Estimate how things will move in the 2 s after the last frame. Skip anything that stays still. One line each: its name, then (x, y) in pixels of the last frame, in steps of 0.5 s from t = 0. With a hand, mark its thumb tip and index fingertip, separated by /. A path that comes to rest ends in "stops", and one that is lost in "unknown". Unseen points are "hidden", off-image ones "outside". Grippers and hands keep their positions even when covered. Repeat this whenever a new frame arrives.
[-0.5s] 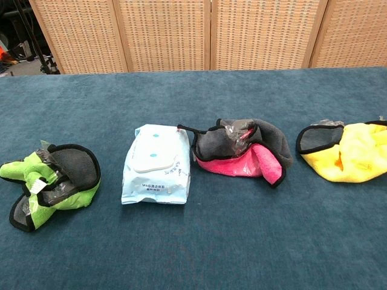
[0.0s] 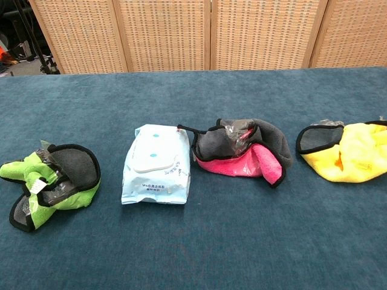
robot hand: outside outside outside (370, 126)/(386, 133) (368, 135)/(386, 145)

